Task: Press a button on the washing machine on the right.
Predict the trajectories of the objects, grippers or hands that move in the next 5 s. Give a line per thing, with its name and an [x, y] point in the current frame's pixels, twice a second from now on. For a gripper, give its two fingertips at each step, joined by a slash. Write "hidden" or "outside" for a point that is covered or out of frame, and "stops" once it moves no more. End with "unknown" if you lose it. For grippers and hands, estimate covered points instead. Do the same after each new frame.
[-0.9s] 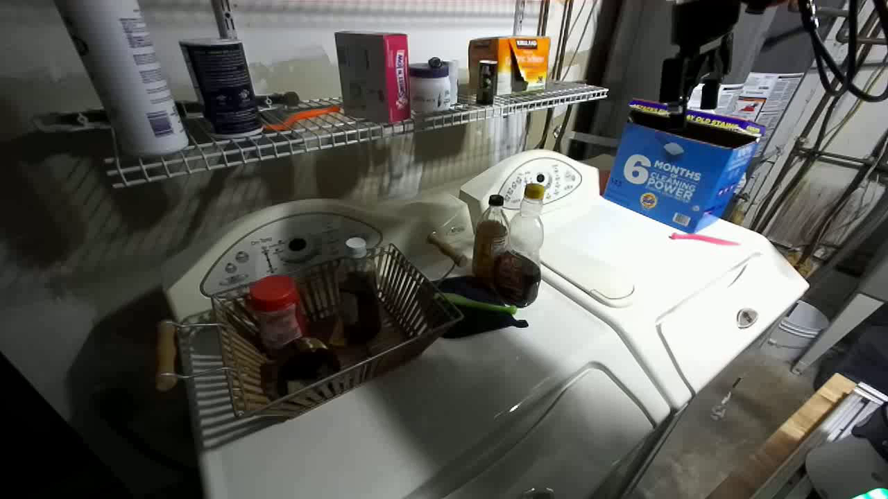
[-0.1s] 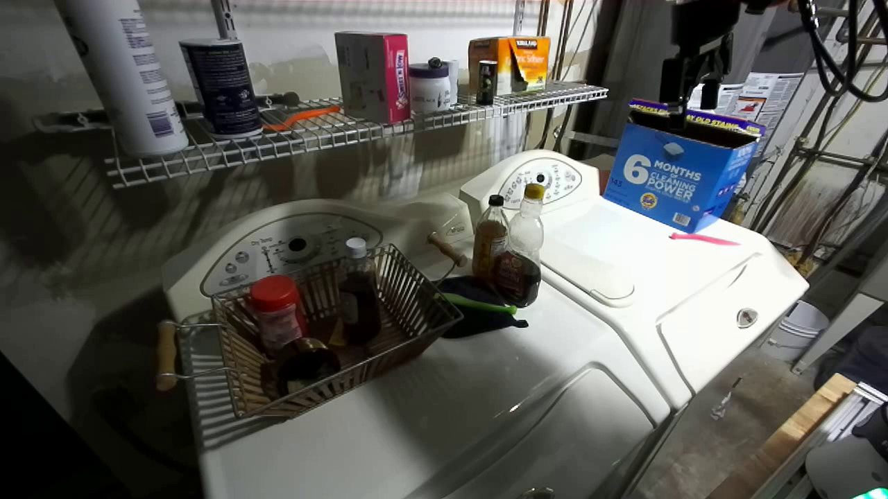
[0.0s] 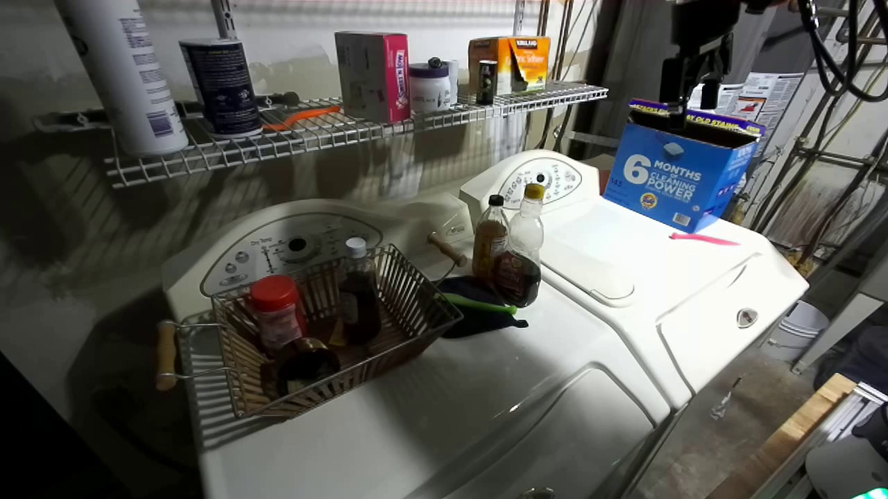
gripper: [708, 108]/[679, 126] [708, 108]/[679, 126] [708, 108]/[679, 126] [708, 108]/[679, 126] [707, 108]/[678, 126] [656, 128]/[627, 141] [618, 146]/[594, 157] [603, 155]/[586, 162] [587, 166]/[582, 168] [574, 174]/[574, 174] [572, 174]/[571, 174]

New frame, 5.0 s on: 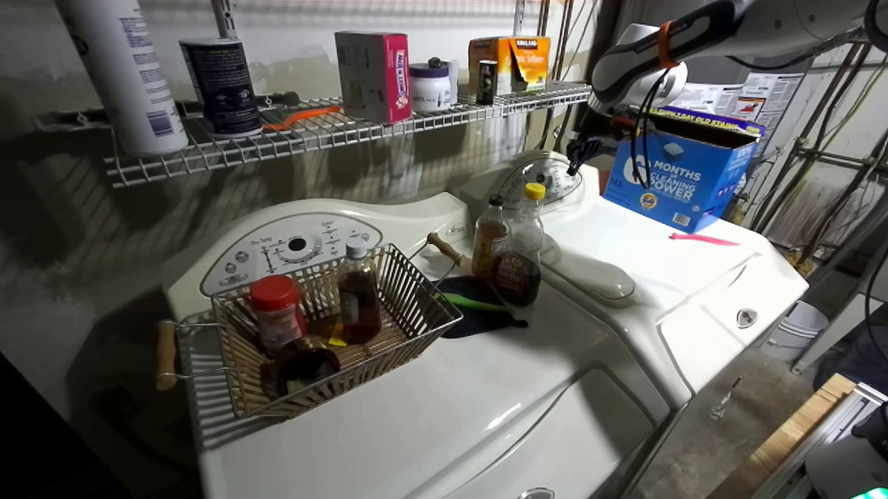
gripper: [572, 174]/[571, 174] [569, 176]/[569, 176] [567, 185]/[566, 185] [565, 185]/[565, 186] [563, 186]/[563, 186] [561, 187]/[561, 187] [561, 187]/[561, 187] [561, 187]/[560, 187] [566, 185]/[564, 186] [615, 172]/[602, 178] [636, 155]/[615, 160]

